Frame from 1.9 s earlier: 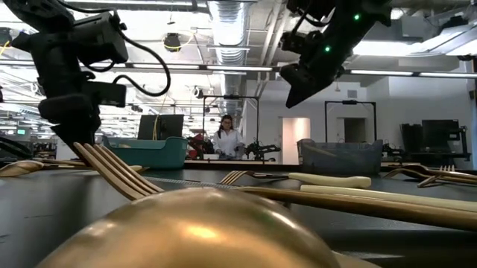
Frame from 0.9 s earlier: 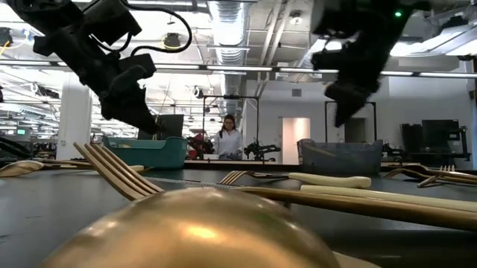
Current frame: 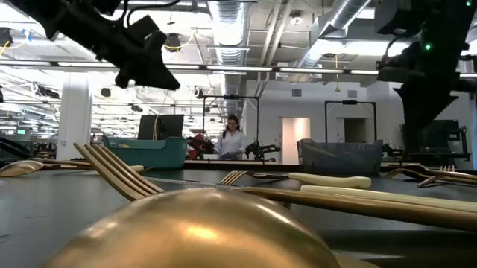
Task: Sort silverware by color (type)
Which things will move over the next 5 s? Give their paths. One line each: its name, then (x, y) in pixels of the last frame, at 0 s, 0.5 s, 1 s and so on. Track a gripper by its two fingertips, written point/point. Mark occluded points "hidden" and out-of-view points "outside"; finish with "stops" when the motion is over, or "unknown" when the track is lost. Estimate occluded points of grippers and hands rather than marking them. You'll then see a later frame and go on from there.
gold spoon: (430, 173) (430, 173) (430, 173) (428, 164) (346, 98) (273, 51) (262, 54) (250, 43) (218, 74) (187, 105) (155, 136)
left gripper: (175, 90)/(180, 86) (176, 103)/(180, 99) (176, 114)/(180, 110) (176, 114)/(180, 110) (211, 84)/(214, 78) (244, 57)/(247, 47) (271, 61)/(274, 52) (247, 82)/(250, 77) (214, 99)/(218, 94) (181, 116)/(186, 112) (148, 132)/(154, 130)
right gripper: (415, 155)/(408, 152) (426, 166)/(420, 163) (435, 176)/(429, 173) (432, 171)/(426, 168) (343, 97)/(339, 92) (264, 38)/(261, 31) (253, 39)/(250, 33) (262, 34)/(259, 24) (269, 43)/(265, 33) (277, 53)/(272, 42) (285, 62)/(279, 51)

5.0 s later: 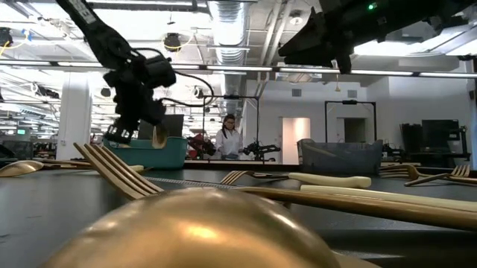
gold spoon: (155, 136) (149, 145) (142, 147) (136, 149) stops
cream-handled knife: (313, 179) (313, 179) (313, 179) (313, 179) (313, 179) (313, 179) (313, 179) (313, 179) (313, 179) (313, 179) (323, 181)
left gripper: (148, 132)/(154, 130) (130, 133)/(143, 128) (126, 129)/(139, 124) (133, 122)/(144, 118) (172, 106)/(178, 101) (178, 99)/(183, 90) (171, 97)/(176, 88) (168, 101)/(174, 93) (165, 104)/(172, 97) stops
right gripper: (285, 62)/(279, 51) (285, 65)/(279, 54) (286, 66)/(280, 54) (299, 74)/(292, 64) (350, 108)/(342, 102) (369, 119)/(358, 112) (365, 134)/(355, 128) (334, 141)/(325, 135) (305, 152)/(295, 147) (286, 173)/(278, 167) (288, 177)/(282, 172)

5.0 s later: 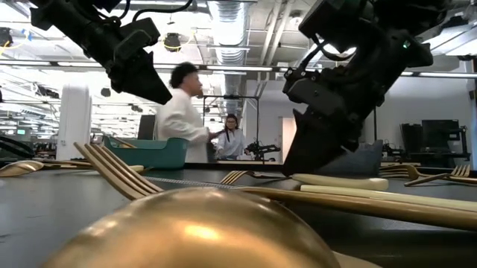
cream-handled knife: (323, 181) (336, 182) (349, 182) (376, 179) (363, 109) (354, 124) (346, 139) (337, 155) stops
left gripper: (164, 105)/(172, 97) (164, 115)/(173, 109) (164, 126)/(173, 121) (168, 129)/(175, 124) (168, 129)/(174, 124) (161, 134)/(167, 130) (154, 140)/(159, 135) (148, 145)/(152, 141) (130, 155)/(134, 152) (112, 165)/(117, 162) (94, 174)/(99, 173)
right gripper: (288, 177)/(282, 172) (298, 181)/(291, 175) (307, 185)/(300, 179) (338, 185)/(332, 181) (344, 113)/(341, 110) (333, 113)/(328, 109) (321, 113)/(316, 109) (310, 112)/(304, 108) (309, 106)/(303, 101) (308, 100)/(301, 95) (306, 94)/(300, 88)

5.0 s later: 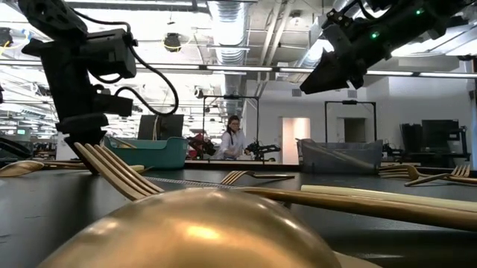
gold fork: (83, 165) (111, 147) (92, 102) (38, 77) (4, 103) hidden (6, 100) stops
left gripper: (94, 174)/(99, 173) (115, 149)/(121, 147) (112, 107)/(118, 102) (66, 72)/(72, 65) outside outside (20, 73)/(25, 61) (59, 82)/(65, 74) (104, 118)/(109, 115) (110, 147)/(115, 145) (103, 165)/(112, 162)
right gripper: (306, 94)/(300, 88) (302, 91)/(296, 84) (294, 101)/(287, 95) (286, 110)/(279, 105) (283, 95)/(277, 87) (283, 95)/(276, 87) (282, 94)/(275, 87) (282, 94)/(275, 87) (282, 95)/(276, 88) (284, 99)/(278, 91) (287, 103)/(280, 95)

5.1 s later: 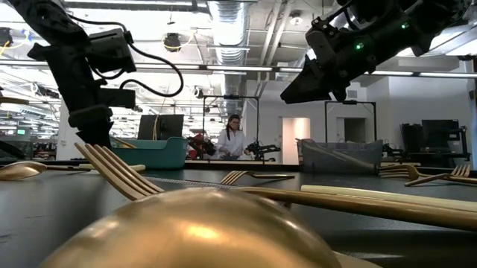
cream-handled knife: (103, 170) (103, 170) (103, 170) (124, 157) (152, 130) (158, 133) (160, 132) (163, 130) (160, 136) (156, 141) (157, 162)
left gripper: (101, 168)/(111, 165) (101, 172)/(111, 169) (103, 172)/(110, 170) (136, 158)/(142, 154) (169, 129)/(173, 121) (173, 135)/(177, 126) (181, 132)/(185, 120) (183, 130)/(185, 118) (183, 133)/(187, 120) (184, 132)/(188, 120) (185, 131)/(191, 122)
right gripper: (287, 103)/(280, 96) (288, 102)/(282, 94) (288, 101)/(282, 92) (264, 108)/(258, 98) (222, 96)/(218, 84) (210, 117)/(201, 103) (207, 122)/(200, 112) (206, 123)/(202, 117) (208, 122)/(205, 115) (208, 121)/(205, 115) (205, 112)/(200, 103)

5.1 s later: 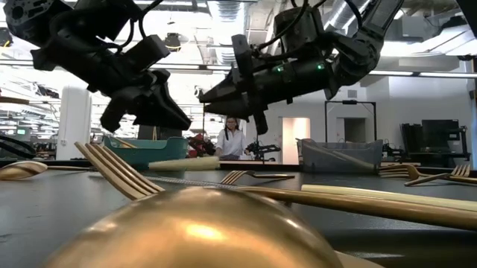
cream-handled knife: (158, 167) (154, 175) (154, 175) (162, 173) (213, 158) (293, 133) (320, 126) (336, 143) (339, 157) stops
shiny gold spoon: (195, 240) (195, 240) (195, 240) (196, 240) (202, 240) (212, 241) (222, 243) (227, 243) stops
gold fork: (268, 195) (268, 195) (268, 195) (269, 195) (272, 195) (277, 197) (280, 197) stops
left gripper: (186, 130)/(192, 122) (179, 140)/(183, 134) (173, 106)/(177, 102) (159, 101)/(162, 97) (155, 109)/(158, 105) (150, 116)/(154, 111) (151, 122)/(155, 118) (151, 125)/(155, 120) (134, 127)/(139, 123) (105, 133)/(112, 129) (76, 138)/(84, 136)
right gripper: (204, 109)/(199, 100) (218, 147)/(212, 139) (171, 162)/(165, 156) (166, 177)/(159, 173) (212, 163)/(206, 160) (278, 137)/(274, 133) (318, 131)/(314, 126) (334, 133)/(331, 130) (330, 134)/(325, 130) (321, 128)/(315, 123) (312, 122)/(306, 115)

